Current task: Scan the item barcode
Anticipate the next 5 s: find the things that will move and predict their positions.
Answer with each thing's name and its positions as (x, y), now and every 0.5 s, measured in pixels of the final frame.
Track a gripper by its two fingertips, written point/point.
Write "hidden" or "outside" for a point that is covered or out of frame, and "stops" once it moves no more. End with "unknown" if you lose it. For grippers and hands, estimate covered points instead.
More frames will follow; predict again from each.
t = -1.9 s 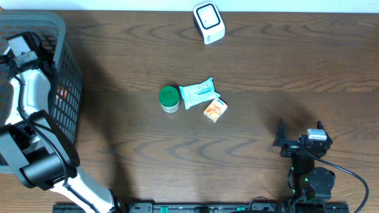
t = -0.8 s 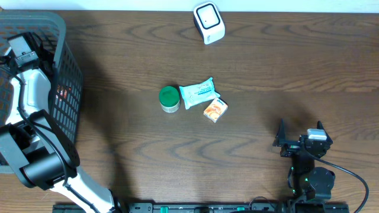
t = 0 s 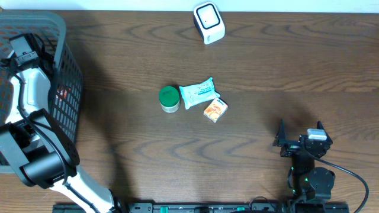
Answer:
red candy bar: (60, 93) (60, 93) (56, 99) (56, 99) (56, 103) (56, 103) (50, 107) (74, 93) (136, 82) (156, 96) (156, 96)
robot's left gripper: (36, 92)/(53, 70) (35, 93)/(50, 70) (33, 109)/(48, 87) (33, 110)/(49, 89) (29, 107)/(46, 85) (34, 109)/(50, 89) (39, 105)/(43, 100) (6, 83)/(11, 78) (118, 54)/(123, 52) (161, 68)/(171, 67) (121, 75)/(148, 74)

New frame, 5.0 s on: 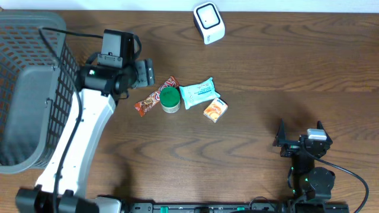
red candy bar: (156, 96) (156, 96) (154, 95) (152, 95) (149, 99) (146, 102) stops
robot's left gripper: (122, 74)/(148, 72) (127, 91)/(150, 98) (136, 100)/(154, 107) (145, 103)/(146, 104) (144, 102)/(145, 102) (141, 81)/(142, 81) (136, 86)/(153, 91) (144, 98)/(145, 98) (134, 97)/(153, 100) (135, 100)/(153, 103) (143, 107)/(144, 107)

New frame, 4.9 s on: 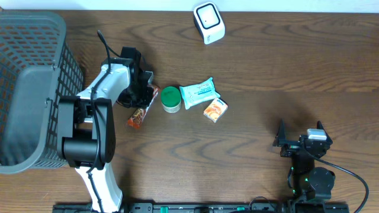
red candy bar: (144, 106) (150, 85) (198, 92) (229, 106) (236, 111) (233, 113) stops
robot's left gripper: (143, 106)/(144, 106) (146, 82)/(148, 82) (215, 93)/(216, 94) (232, 110)/(233, 111) (235, 111)/(236, 111) (228, 106)/(248, 101) (216, 61)/(244, 66) (132, 38)/(172, 35) (88, 52)/(128, 42) (75, 69)/(116, 56) (73, 75)/(115, 63)
robot's right gripper: (283, 119)/(316, 122) (283, 119)/(316, 122) (283, 119)/(316, 122) (283, 119)/(316, 122) (283, 119)/(316, 122) (279, 119)/(312, 120) (280, 128)/(314, 128) (263, 119)/(295, 115) (226, 126)/(253, 113) (223, 141)/(241, 121) (225, 135)/(237, 115)

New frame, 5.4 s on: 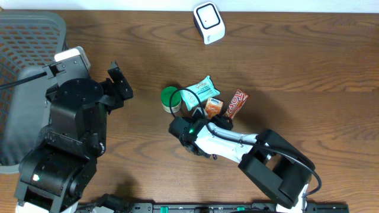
red candy bar: (230, 111) (229, 109) (224, 114) (213, 124) (205, 131) stops
robot's left gripper: (73, 77)/(115, 64) (72, 78)/(113, 66) (72, 78)/(113, 66) (72, 79)/(113, 66) (74, 80)/(115, 69) (76, 80)/(116, 69) (68, 91)/(110, 80) (63, 95)/(106, 82) (60, 99)/(103, 86) stops
robot's right gripper: (222, 130)/(229, 120) (218, 124)/(219, 123) (215, 129)/(215, 129) (217, 118)/(217, 118) (224, 112)/(224, 112) (213, 120)/(229, 119) (194, 126)/(219, 115) (188, 117)/(209, 108) (184, 121)/(202, 111) (184, 123)/(201, 113) (187, 119)/(196, 114)

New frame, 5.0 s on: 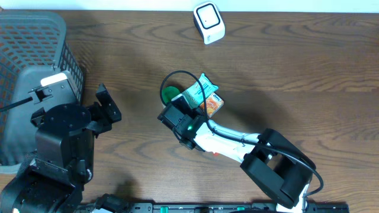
red candy bar: (205, 131) (201, 134) (197, 133) (192, 133) (189, 134) (189, 134) (188, 135) (187, 135) (197, 132) (220, 120) (237, 109)
robot's left gripper: (60, 99)/(103, 87) (61, 105)/(103, 93) stops
robot's right gripper: (187, 119)/(196, 114) (196, 120)/(196, 120) (193, 112)/(193, 112) (214, 98)/(224, 96) (197, 128)/(212, 118) (195, 146)/(208, 136) (196, 151)/(206, 144) (196, 149)/(196, 149) (206, 146)/(206, 146) (233, 131)/(233, 131) (248, 125)/(248, 125)

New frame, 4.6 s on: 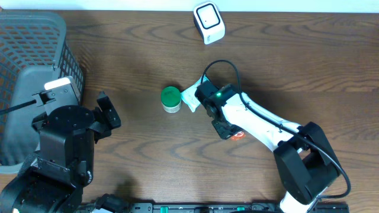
red candy bar: (225, 118) (240, 106) (253, 86) (256, 67) (247, 70) (238, 83) (232, 91) (228, 97) (228, 100) (227, 102) (227, 103)
small orange box: hidden hidden hidden (222, 99) (222, 99) hidden hidden hidden hidden (211, 105) hidden
robot's right gripper: (236, 128)/(236, 128) (251, 124)/(251, 124) (266, 100)/(266, 100) (271, 77)/(271, 77) (258, 80)/(258, 80) (256, 96)/(256, 96) (241, 108)/(244, 103) (224, 122)/(232, 112) (223, 129)/(232, 119) (192, 141)/(207, 120) (203, 124)/(203, 124)

